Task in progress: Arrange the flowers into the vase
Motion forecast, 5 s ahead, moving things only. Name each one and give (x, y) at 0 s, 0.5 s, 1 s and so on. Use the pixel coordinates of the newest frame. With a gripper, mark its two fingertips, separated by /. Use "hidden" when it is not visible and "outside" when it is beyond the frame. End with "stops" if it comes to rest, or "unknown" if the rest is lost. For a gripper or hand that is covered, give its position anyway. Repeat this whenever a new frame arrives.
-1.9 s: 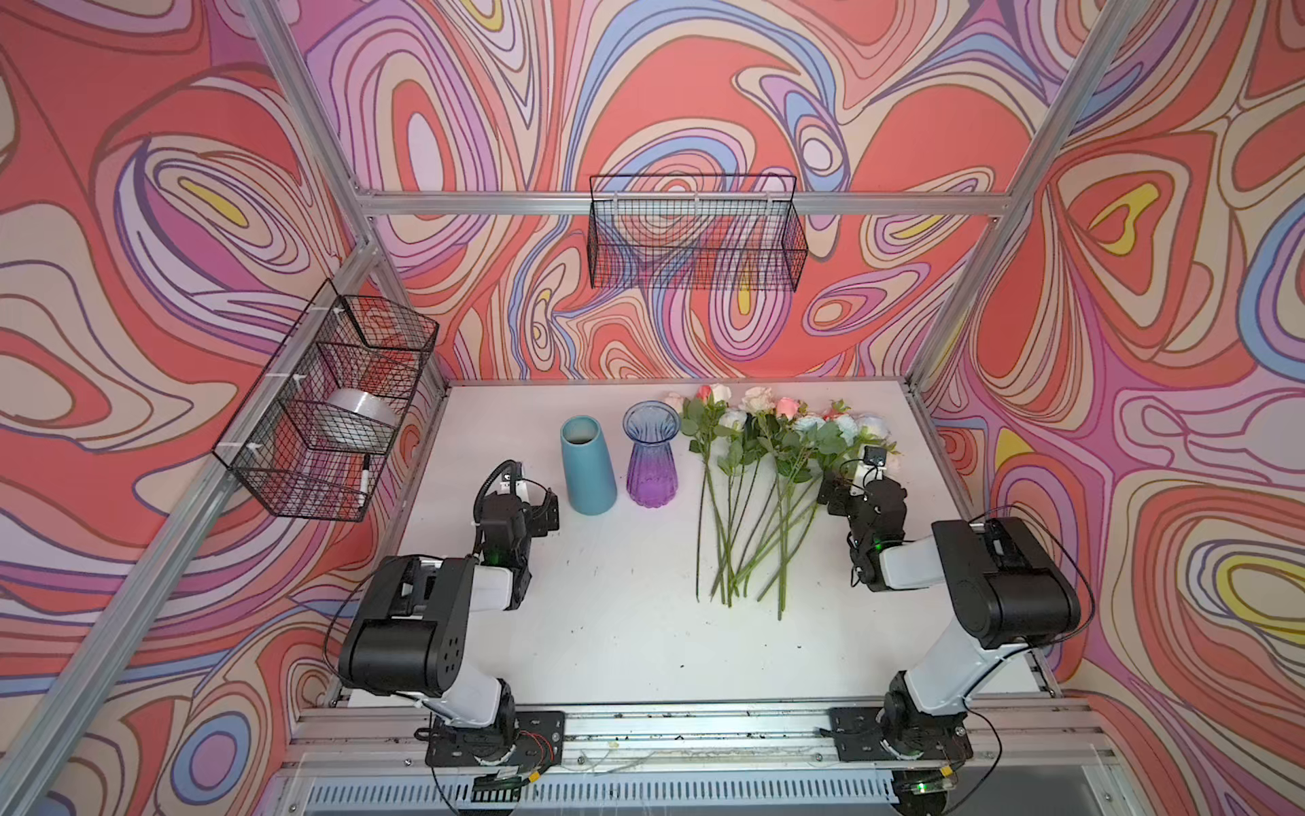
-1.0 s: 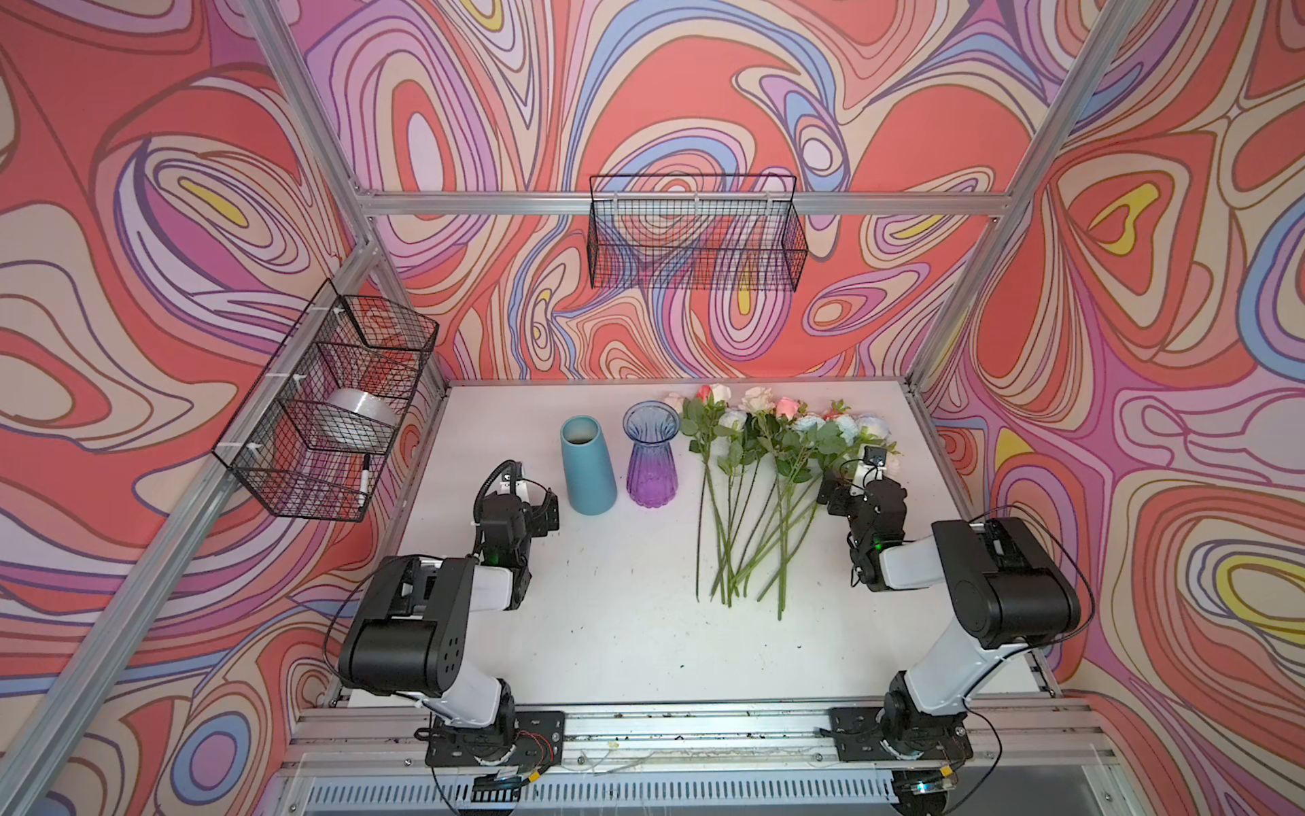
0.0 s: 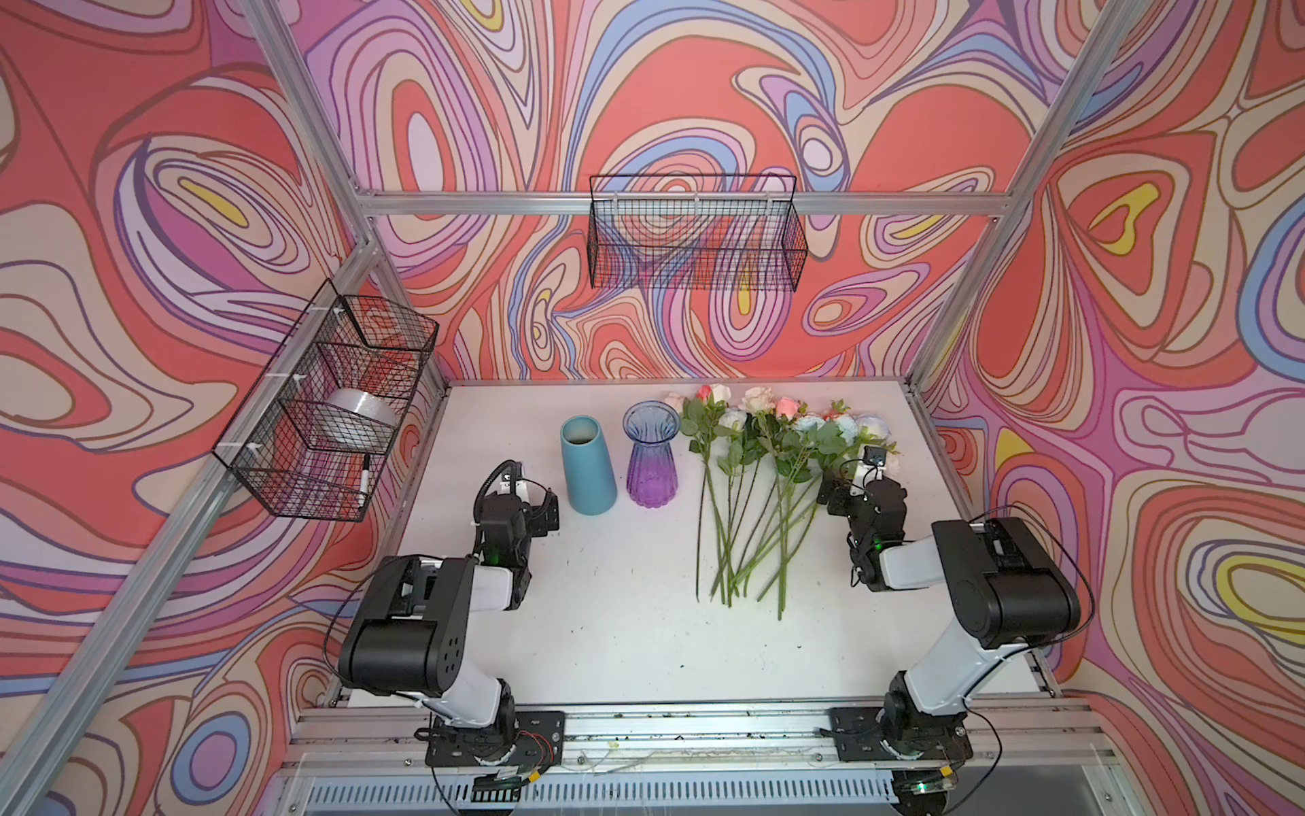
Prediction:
purple glass vase: (650, 453) (650, 453) (650, 453) (650, 453) (650, 453) (650, 453) (652, 462) (654, 471) (659, 481) stops
robot's left gripper: (498, 493)/(548, 491) (477, 465)/(533, 462) (415, 403)/(469, 369) (540, 410)/(570, 387) (563, 415)/(585, 394) (562, 414)/(585, 394) (561, 414)/(585, 393) (560, 413)/(584, 393) (560, 413)/(584, 393) (568, 408)/(589, 391) (674, 452)/(698, 452)
robot's right gripper: (826, 469)/(871, 474) (837, 436)/(885, 444) (832, 395)/(850, 405) (684, 418)/(710, 420) (666, 419)/(690, 421) (670, 423)/(679, 425) (671, 424)/(672, 425) (673, 436)/(675, 436) (681, 451)/(686, 452) (713, 420)/(730, 422) (782, 457)/(797, 458)

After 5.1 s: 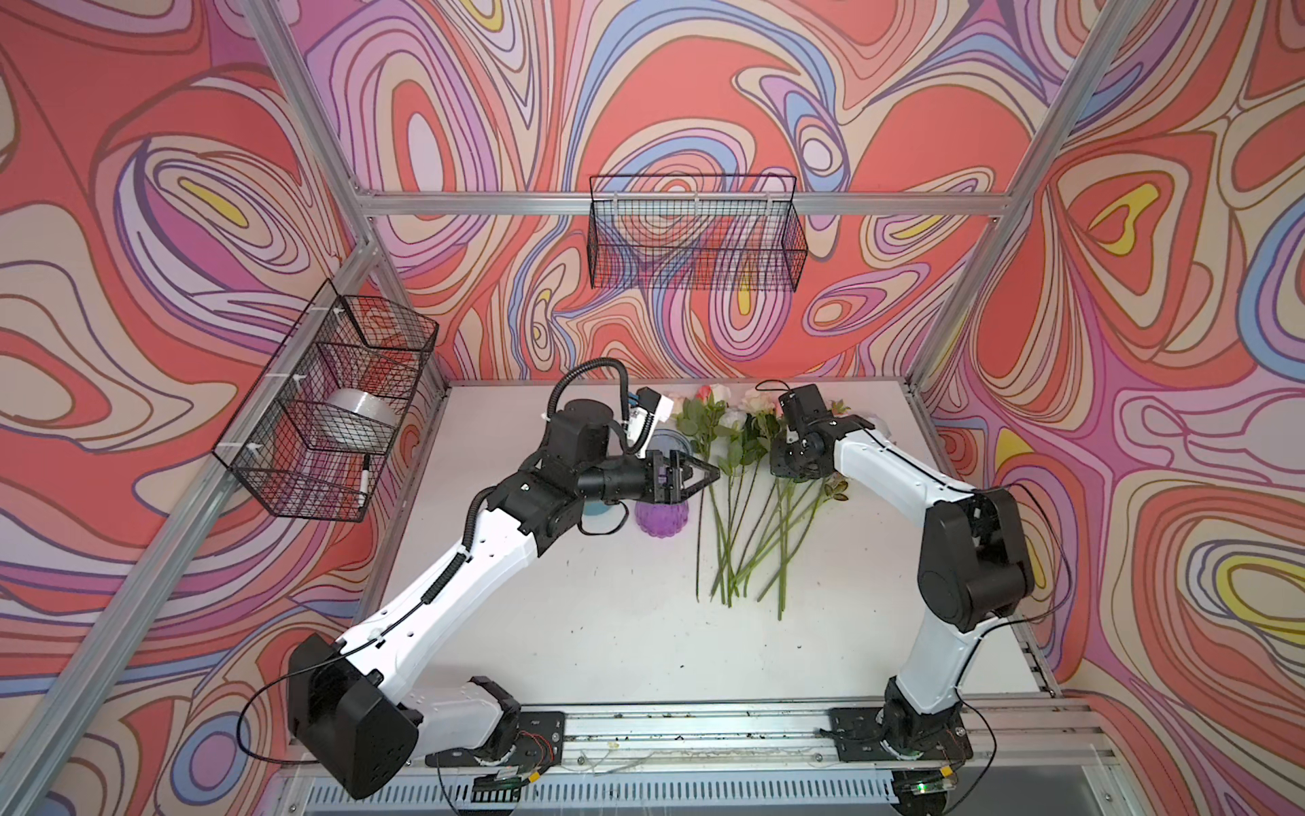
cream rose: (771, 479) (772, 478) (785, 442) (801, 398) (808, 292) (761, 245) (724, 249) (697, 301) (684, 327) (671, 353) (660, 373)
robot's left gripper: (691, 472)/(716, 474) (696, 478)/(721, 479) (693, 477)/(720, 480) (685, 467)/(714, 477) (609, 439)/(658, 452) (528, 431)/(582, 420) (532, 430)/(585, 418) (539, 431)/(590, 419) (542, 432)/(591, 419) (547, 433)/(594, 420) (558, 431)/(604, 420)
robot's right gripper: (779, 465)/(793, 466) (774, 469)/(774, 469) (790, 438)/(790, 438) (796, 409)/(796, 409) (784, 332)/(784, 332) (736, 287)/(736, 287) (713, 282)/(713, 282) (684, 341)/(684, 341) (666, 379)/(667, 379) (649, 401)/(661, 398) (682, 388)/(697, 385)

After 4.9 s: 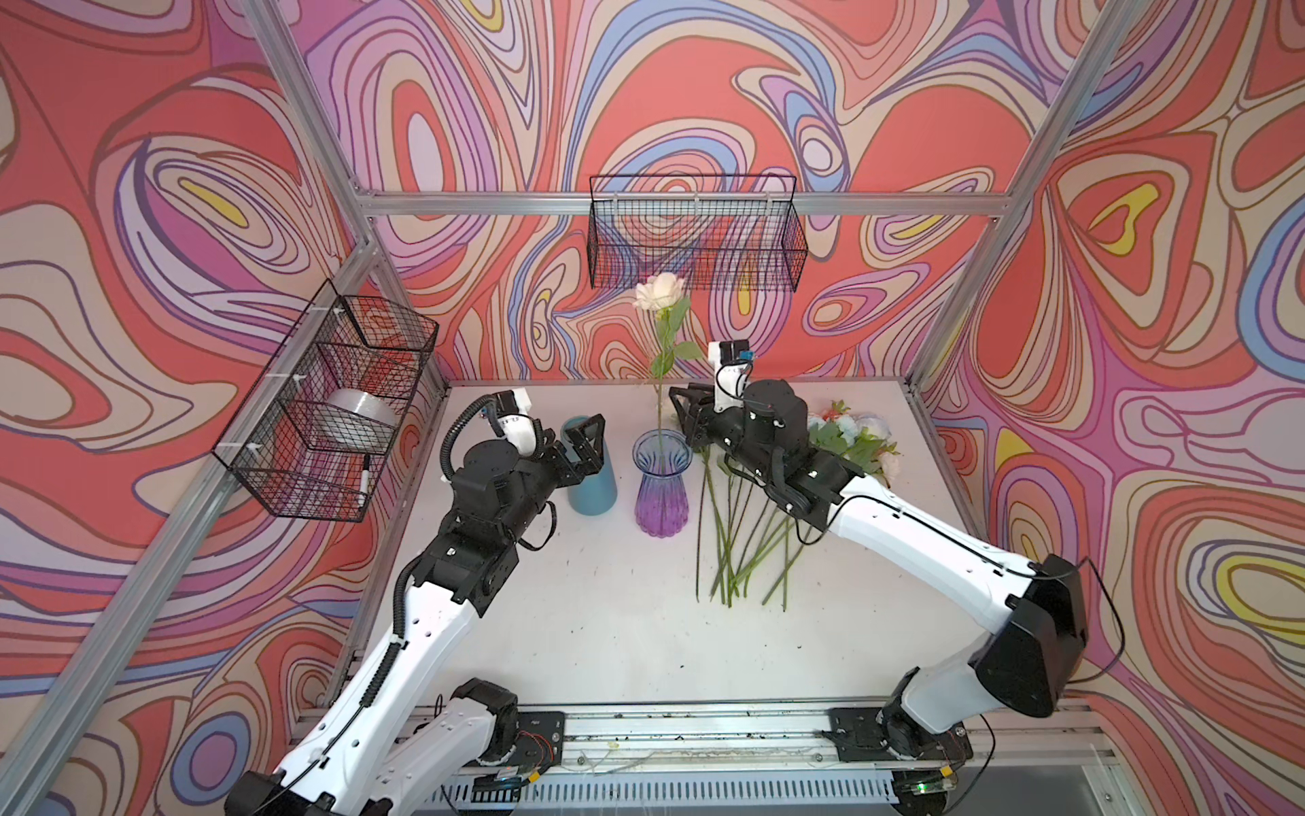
turquoise multi-bloom flower: (805, 477) (805, 477) (805, 477) (805, 477) (805, 477) (810, 459) (819, 424) (829, 388) (832, 331) (802, 283) (734, 298)
robot's left gripper: (554, 431)/(600, 419) (613, 431)/(649, 427) (728, 511)/(758, 532) (710, 496)/(748, 519) (705, 490)/(744, 513) (703, 488)/(743, 511) (690, 483)/(732, 507) (670, 473)/(717, 498) (637, 455)/(687, 473) (509, 428)/(559, 412) (510, 428)/(546, 403)
robot's right gripper: (671, 390)/(686, 387) (782, 402)/(795, 405) (819, 459)/(823, 461) (791, 479)/(796, 483) (783, 487)/(787, 490) (788, 474)/(788, 474) (794, 441)/(794, 442) (796, 414)/(797, 415) (793, 382)/(794, 382) (736, 308)/(736, 308) (701, 348)/(702, 348)

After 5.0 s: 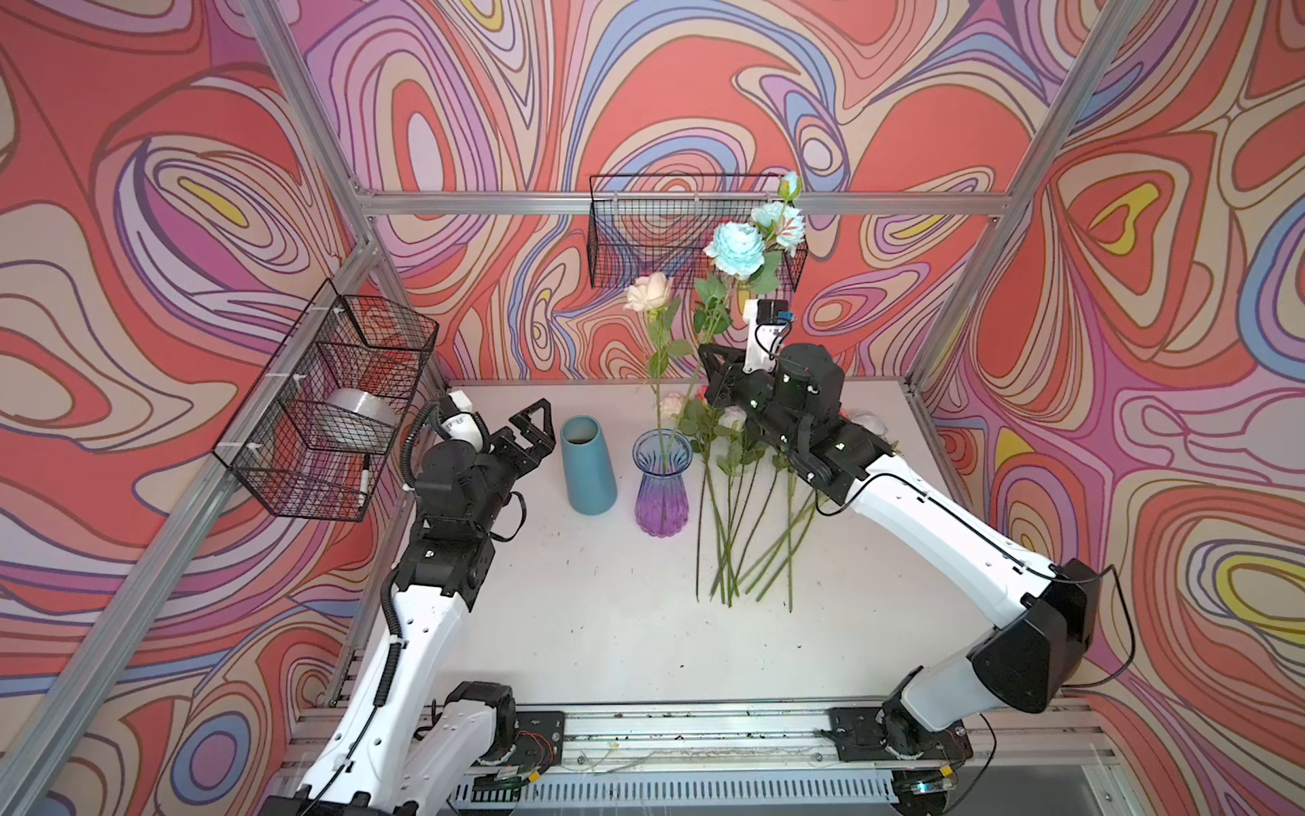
turquoise multi-bloom flower: (734, 298) (705, 349) (705, 353) (689, 375) (684, 385) stops
robot's left gripper: (510, 428)/(546, 403) (526, 428)/(558, 405) (530, 428)/(561, 406) (534, 429)/(563, 406) (544, 427)/(571, 406) (569, 426)/(595, 410) (703, 488)/(734, 502) (719, 508)/(750, 524) stops
robot's right gripper: (701, 348)/(702, 348) (683, 399)/(683, 399) (679, 402)/(682, 402) (673, 413)/(680, 413) (680, 426)/(694, 426) (723, 426)/(739, 425) (787, 459)/(796, 462) (806, 478)/(816, 483) (803, 490)/(812, 495) (806, 497)/(807, 497) (811, 470)/(811, 470)

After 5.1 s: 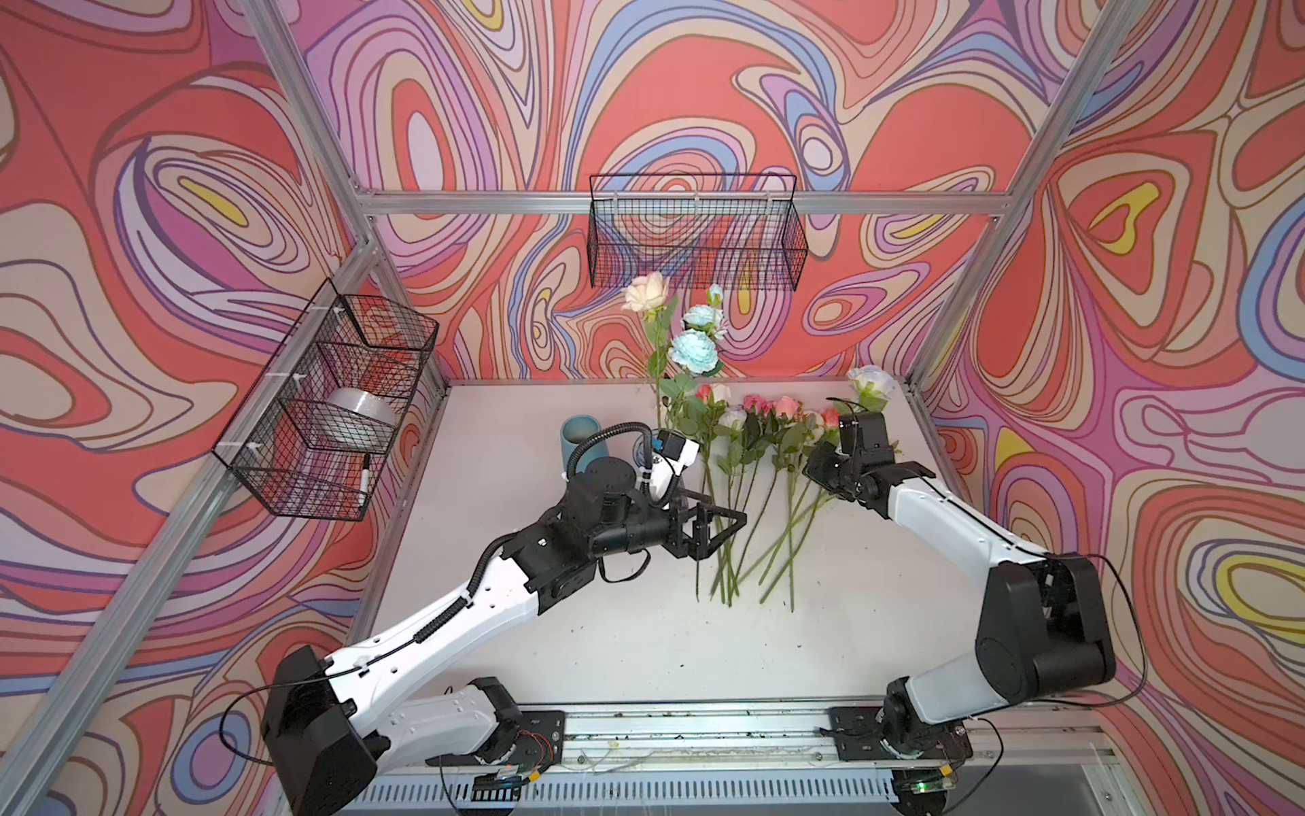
pale blue-white rose: (832, 455) (812, 373) (738, 263) (676, 257) (650, 318) (650, 359) (645, 380) (634, 377) stops
robot's left gripper: (712, 502)/(744, 520) (666, 472)/(713, 496) (519, 446)/(575, 431) (523, 446)/(578, 430) (526, 446)/(579, 430) (530, 446)/(583, 431) (531, 447)/(584, 431) (535, 447)/(587, 432) (599, 449)/(641, 445) (702, 494)/(739, 508) (704, 501)/(741, 514)
robot's right gripper: (814, 466)/(814, 466) (777, 416)/(777, 416) (697, 339)/(697, 339) (648, 324)/(648, 324) (640, 369)/(640, 369) (643, 400)/(644, 399) (638, 409)/(644, 407) (659, 406)/(667, 404) (722, 424)/(735, 421) (834, 444)/(849, 451) (821, 489)/(828, 494)

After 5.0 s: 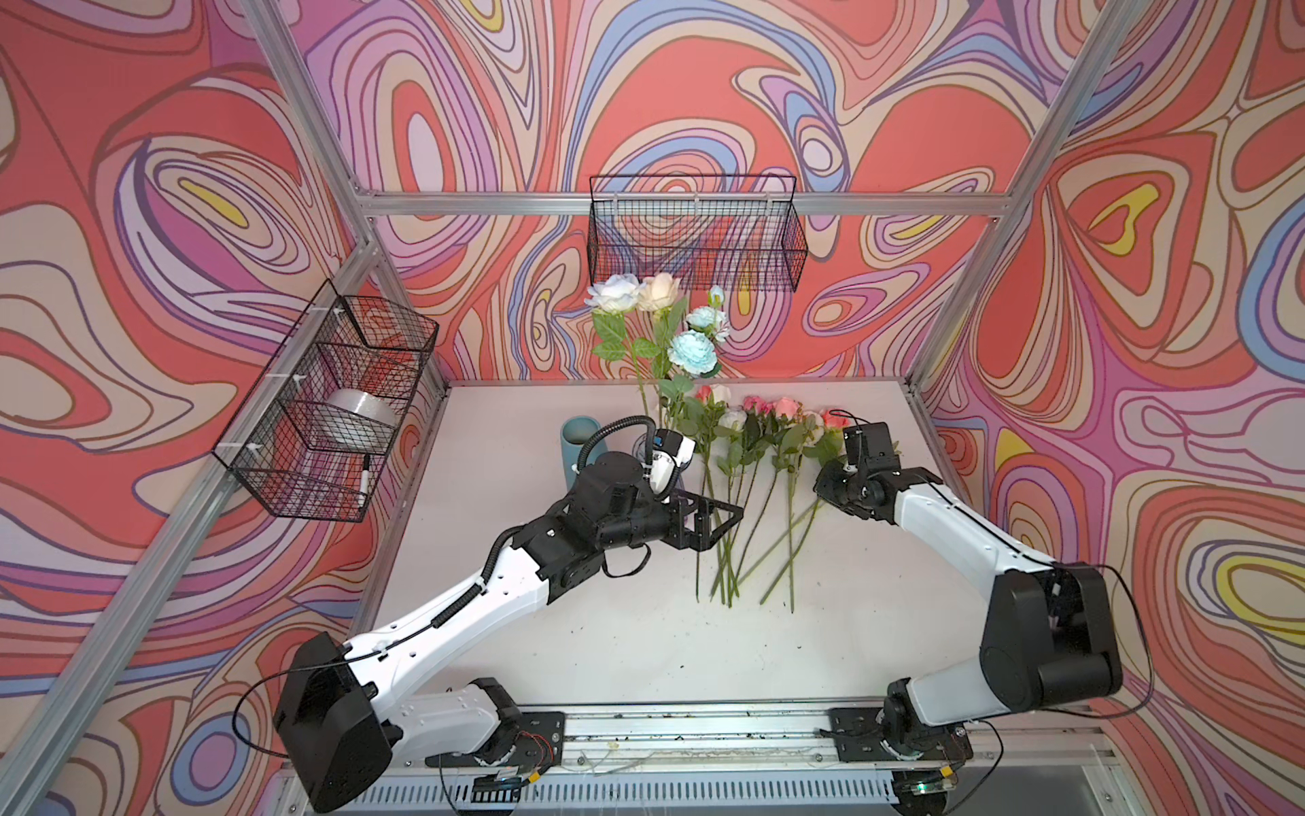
coral pink rose: (812, 486) (810, 486) (809, 483) (807, 468) (806, 429) (791, 389) (747, 346) (681, 287) (639, 306) (641, 338) (642, 337)
robot's left gripper: (704, 501)/(741, 514) (704, 504)/(741, 516) (704, 504)/(741, 516) (702, 503)/(740, 515) (696, 497)/(735, 510) (661, 468)/(707, 487) (577, 452)/(635, 457) (520, 443)/(576, 427) (517, 444)/(563, 422) stops
robot's right gripper: (822, 487)/(830, 491) (814, 506)/(818, 508) (815, 502)/(815, 502) (812, 473)/(812, 473) (804, 456)/(804, 456) (788, 434)/(788, 434) (765, 402)/(765, 402) (698, 314)/(698, 314) (661, 367)/(661, 367) (665, 388)/(665, 388) (663, 391)/(670, 387)

